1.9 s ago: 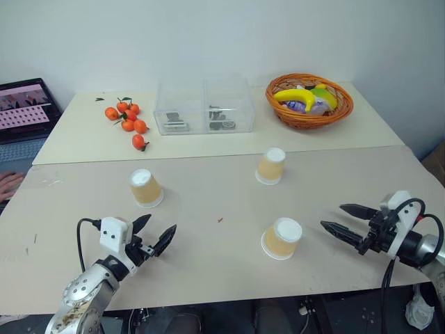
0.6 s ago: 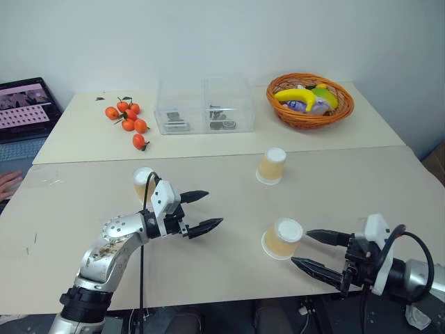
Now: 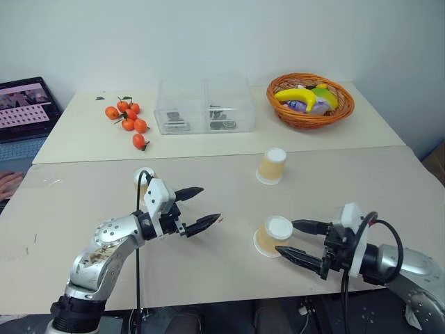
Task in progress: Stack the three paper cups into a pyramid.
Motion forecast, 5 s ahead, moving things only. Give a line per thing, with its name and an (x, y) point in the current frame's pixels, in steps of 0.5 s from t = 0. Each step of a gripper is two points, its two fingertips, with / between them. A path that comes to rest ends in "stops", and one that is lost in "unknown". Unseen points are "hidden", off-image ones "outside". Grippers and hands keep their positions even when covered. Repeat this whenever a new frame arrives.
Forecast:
tan paper cup: (273, 237) (273, 237) (252, 212) (226, 205) (203, 199) stops
tan paper cup: (271, 166) (271, 166) (271, 166) (270, 166) (267, 164) (266, 164) (266, 164) (264, 163) (263, 162) (249, 179) (233, 196)
left gripper: (204, 189)/(221, 214) (186, 187)/(207, 208) (171, 200)/(194, 216) (165, 206)/(190, 223) (162, 208)/(188, 226) (174, 206)/(197, 229) (182, 195)/(203, 221) (182, 192)/(203, 217) (178, 195)/(200, 218) (175, 196)/(198, 218) (172, 196)/(196, 217)
right gripper: (290, 223)/(275, 247) (280, 218)/(265, 238) (259, 194)/(248, 216) (228, 186)/(220, 209) (205, 180)/(200, 204) (241, 176)/(233, 196) (281, 161)/(267, 179) (284, 151)/(269, 168) (272, 145)/(259, 160) (254, 159)/(244, 176) (237, 175)/(231, 193)

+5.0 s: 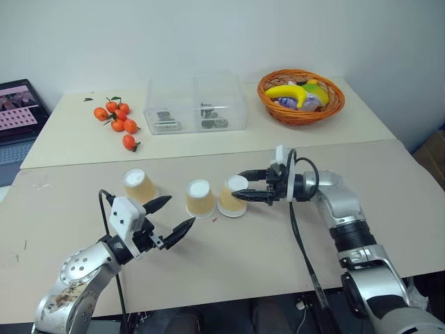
tan paper cup: (140, 189) (140, 189) (140, 189) (143, 188) (145, 187) (147, 186) (152, 186) (186, 118) (198, 136) (210, 155) (219, 171)
left gripper: (172, 196)/(196, 217) (171, 192)/(195, 212) (170, 187)/(195, 207) (151, 184)/(177, 198) (131, 184)/(158, 191) (127, 175)/(154, 179) (140, 169)/(164, 175) (173, 95)/(199, 104) (188, 113)/(211, 126) (203, 131)/(223, 148) (218, 145)/(234, 168)
right gripper: (237, 175)/(231, 193) (242, 177)/(237, 197) (247, 180)/(244, 200) (261, 177)/(256, 198) (271, 171)/(264, 193) (282, 165)/(272, 189) (285, 168)/(273, 191) (286, 170)/(273, 193) (284, 174)/(271, 198) (282, 179)/(269, 204) (282, 183)/(268, 208)

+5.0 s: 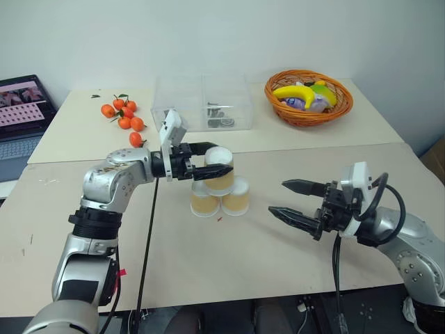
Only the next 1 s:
left gripper: (218, 145)/(234, 168) (180, 163)/(199, 177) (141, 182)/(163, 187)

